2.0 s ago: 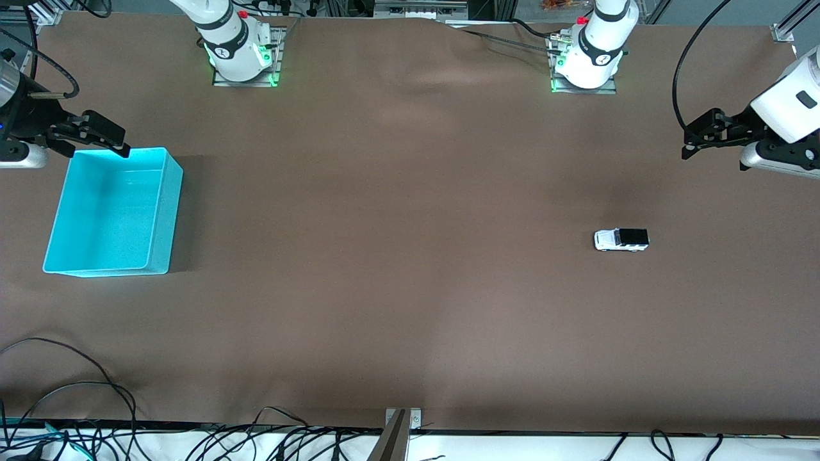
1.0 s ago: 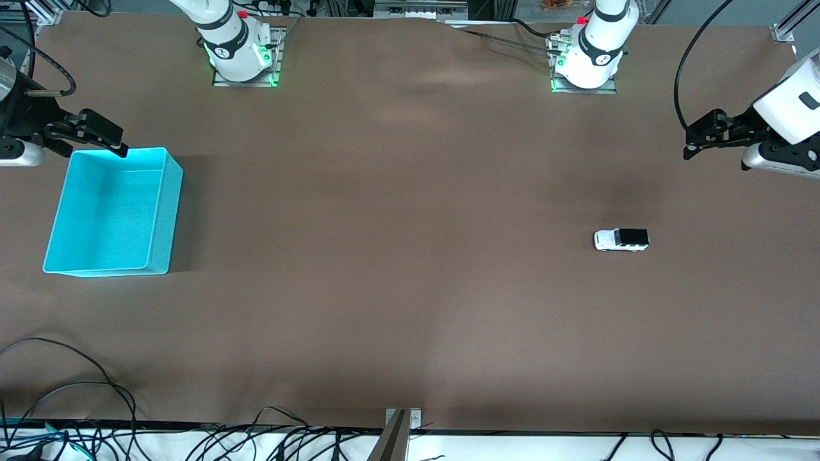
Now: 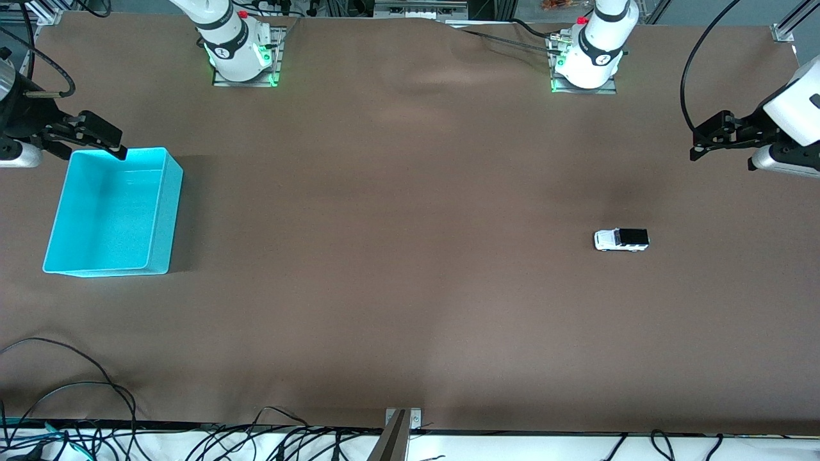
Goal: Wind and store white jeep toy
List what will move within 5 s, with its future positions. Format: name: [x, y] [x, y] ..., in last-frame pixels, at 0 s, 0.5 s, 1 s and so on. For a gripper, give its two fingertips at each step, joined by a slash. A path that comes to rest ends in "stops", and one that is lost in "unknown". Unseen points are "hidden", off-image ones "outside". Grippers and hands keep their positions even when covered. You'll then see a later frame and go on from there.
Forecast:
robot's left gripper: [694, 156]/[747, 165] [694, 157]/[747, 166] [694, 154]/[746, 162] [688, 156]/[737, 174] [711, 160]/[747, 194] [686, 189]/[709, 225] [653, 205]/[665, 240] [640, 219]/[645, 253] [632, 225]/[636, 257] [626, 227]/[628, 251] [625, 231]/[626, 248]

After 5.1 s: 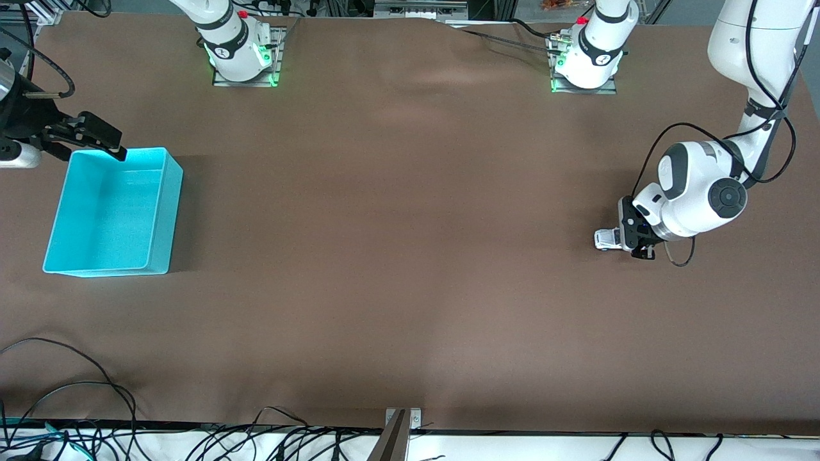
white toy jeep with black roof: [621, 239] [646, 238] [671, 236] [686, 235] [699, 234] [711, 233] [694, 234] [643, 235] [561, 237] [454, 240] [335, 245]
robot's left gripper: [626, 231]/[627, 248] [643, 230]/[646, 247] [673, 228]/[675, 245] [705, 228]/[707, 245] [714, 228]/[717, 245] [715, 223]/[718, 244] [709, 209]/[713, 242] [710, 203]/[715, 237] [712, 195]/[724, 229] [694, 193]/[718, 225] [676, 195]/[711, 221]

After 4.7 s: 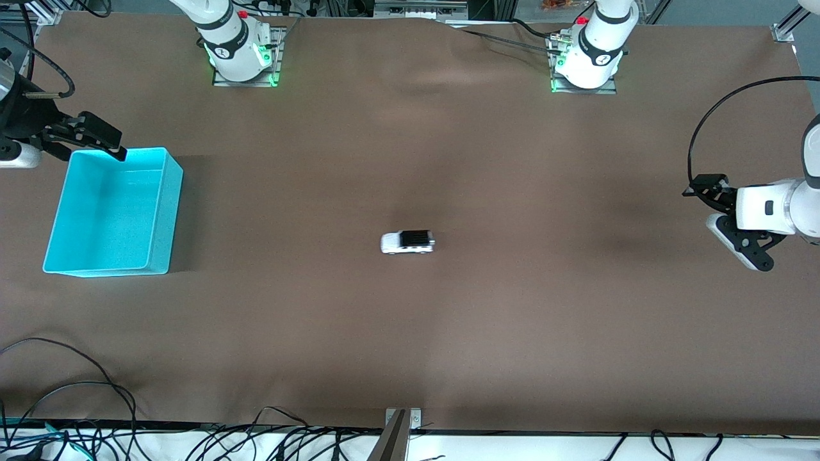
white toy jeep with black roof: [407, 242] [287, 247] [208, 250] [192, 251] stops
robot's left gripper: [687, 192]/[716, 221] [665, 196]/[702, 219] [653, 196]/[692, 217] [654, 197]/[693, 216] [667, 199]/[711, 215] [679, 183]/[729, 198] [701, 167]/[752, 178] [675, 154]/[726, 163] [675, 154]/[726, 162] [671, 154]/[721, 162] [679, 155]/[730, 162]
robot's right gripper: [71, 156]/[122, 155] [71, 156]/[122, 155] [71, 156]/[122, 155] [71, 156]/[121, 155] [72, 157]/[122, 156] [88, 165]/[136, 165] [102, 175]/[149, 175] [124, 185]/[167, 184] [143, 201]/[182, 201] [151, 210]/[187, 211] [161, 214]/[195, 220]

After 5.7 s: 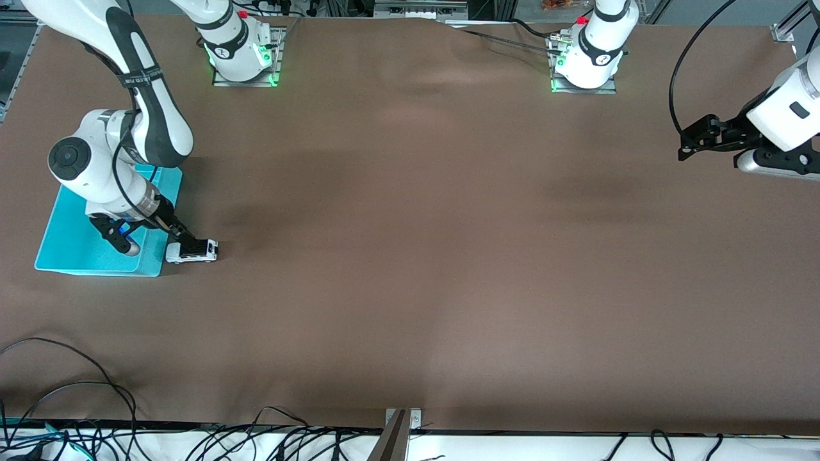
white toy jeep with black roof: [192, 251] [192, 251] [192, 251] [192, 251] [192, 250] [191, 248] [191, 244] [188, 230] [144, 218] [109, 205] [110, 197]
robot's right gripper: [174, 222]/[195, 244] [182, 229]/[189, 258] [191, 232]/[195, 261] [197, 233]/[201, 262] [200, 237]/[203, 261] [200, 242]/[201, 259] [199, 237]/[201, 256] [198, 219]/[204, 237] [148, 206]/[162, 220] [102, 192]/[121, 201] [106, 184]/[127, 187]

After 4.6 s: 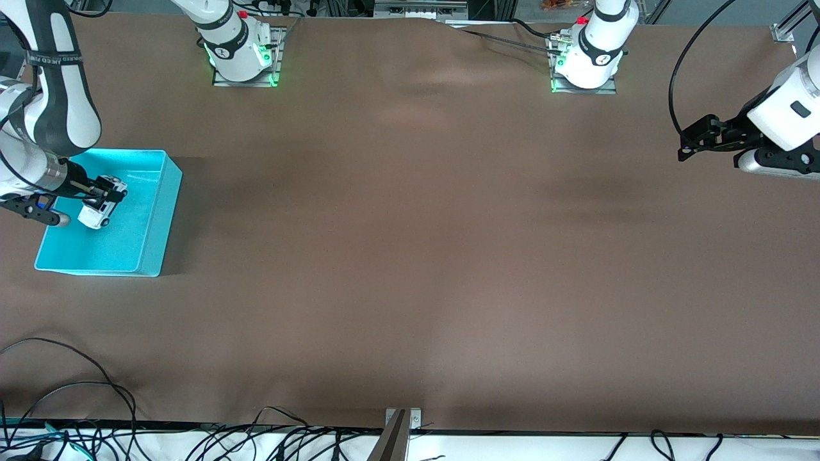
robot's right gripper: [101, 189]/[120, 197] [106, 185]/[127, 188] [109, 192]/[130, 195] [105, 192]/[136, 197] [95, 184]/[130, 189] [71, 170]/[109, 176] [40, 148]/[81, 157] [32, 115]/[74, 122] [61, 104]/[107, 113] [98, 117]/[144, 124] [92, 119]/[138, 124]

